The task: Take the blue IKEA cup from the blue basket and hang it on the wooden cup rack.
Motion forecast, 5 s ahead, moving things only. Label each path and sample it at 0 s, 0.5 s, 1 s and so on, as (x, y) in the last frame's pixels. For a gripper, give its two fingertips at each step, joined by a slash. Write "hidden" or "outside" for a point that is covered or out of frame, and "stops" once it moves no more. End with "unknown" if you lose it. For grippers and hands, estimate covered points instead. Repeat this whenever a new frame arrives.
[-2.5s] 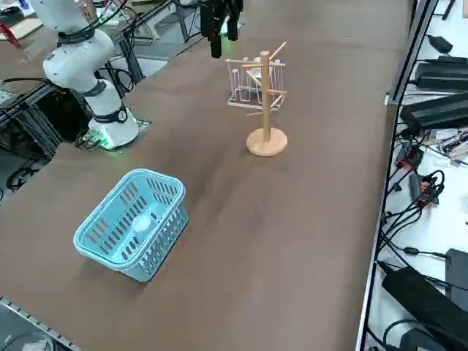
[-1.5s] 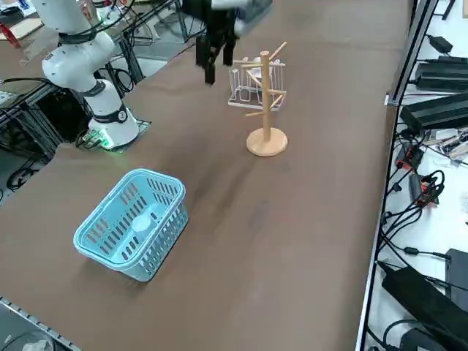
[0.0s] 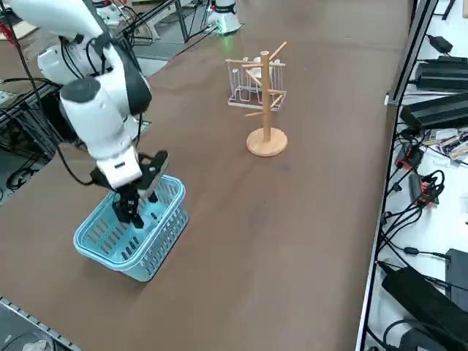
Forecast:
light blue cup: (145, 227) (145, 227) (145, 227) (145, 227) (145, 227) (145, 227) (145, 227) (145, 227) (145, 227) (145, 225) (144, 218)
gripper: (140, 226)/(154, 201) (143, 235)/(156, 210) (144, 237)/(156, 211) (140, 239)/(152, 213) (140, 239)/(152, 213) (136, 240)/(148, 214) (134, 240)/(146, 214) (135, 240)/(147, 214) (136, 238)/(146, 214) stops

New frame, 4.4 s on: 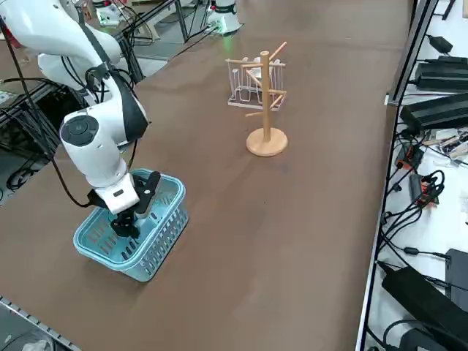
light blue cup: (145, 227) (144, 220) (144, 212) (154, 182) (175, 131) (203, 90) (230, 61) (241, 63) (253, 64) (255, 68) (253, 73)
gripper: (136, 236)/(146, 214) (137, 236)/(146, 213) (136, 226)/(146, 202) (134, 204)/(143, 177) (163, 143)/(166, 115) (199, 96)/(197, 66) (227, 66)/(222, 36) (243, 66)/(237, 38) (254, 72)/(248, 45) (258, 77)/(252, 49) (261, 77)/(254, 46)

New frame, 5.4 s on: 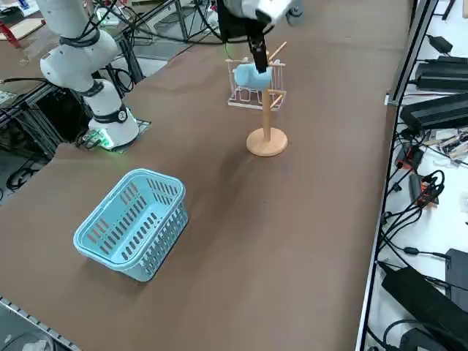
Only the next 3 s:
gripper: (262, 72)/(255, 42) (255, 50)/(256, 26) (237, 53)/(248, 36) (233, 62)/(251, 47) (222, 48)/(242, 33) stops

